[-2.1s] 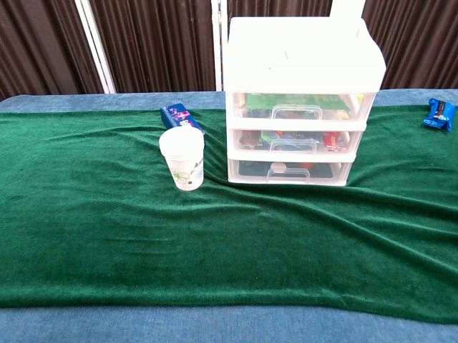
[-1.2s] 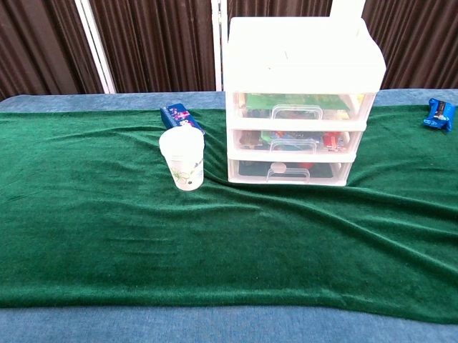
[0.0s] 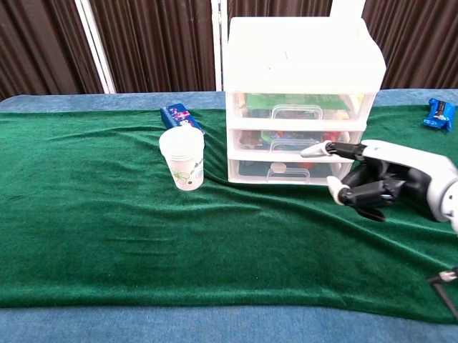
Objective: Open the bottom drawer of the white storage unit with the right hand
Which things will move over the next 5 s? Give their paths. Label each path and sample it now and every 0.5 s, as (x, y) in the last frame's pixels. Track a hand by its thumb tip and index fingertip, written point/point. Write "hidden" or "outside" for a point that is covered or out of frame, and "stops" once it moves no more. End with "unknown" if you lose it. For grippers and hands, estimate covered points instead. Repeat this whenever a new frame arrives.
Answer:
right robot hand: (329, 178)/(302, 154) (305, 167)/(286, 146) (295, 166)/(280, 148) (291, 167)/(278, 149) (287, 167)/(276, 150) (282, 167)/(271, 151) (287, 166)/(270, 154) (296, 171)/(271, 162) (317, 159)/(289, 144) (341, 142)/(310, 123) (341, 136)/(315, 121)

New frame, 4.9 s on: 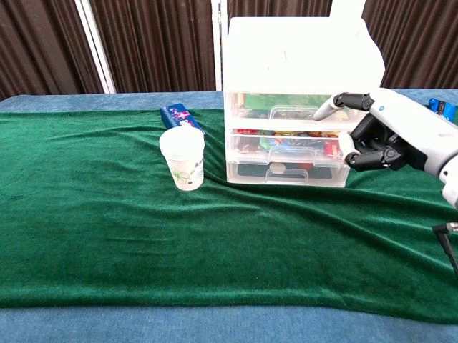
white storage unit: (296, 100) (296, 100) (296, 100) (297, 100) (301, 101) (305, 103) stops
clear plastic drawer with toys and packets: (290, 134) (290, 134) (290, 135) (292, 141) (297, 148) (302, 152) (306, 156) (309, 160) (314, 167) (314, 175) (314, 175)
right robot hand: (341, 134)/(315, 119) (341, 146)/(317, 131) (336, 151)/(315, 141) (335, 153)/(317, 155) (343, 156)/(326, 163) (352, 159)/(334, 166) (361, 161)/(342, 166) (375, 164)/(355, 170) (386, 170)/(364, 177) (385, 163)/(359, 163) (404, 153)/(371, 128)

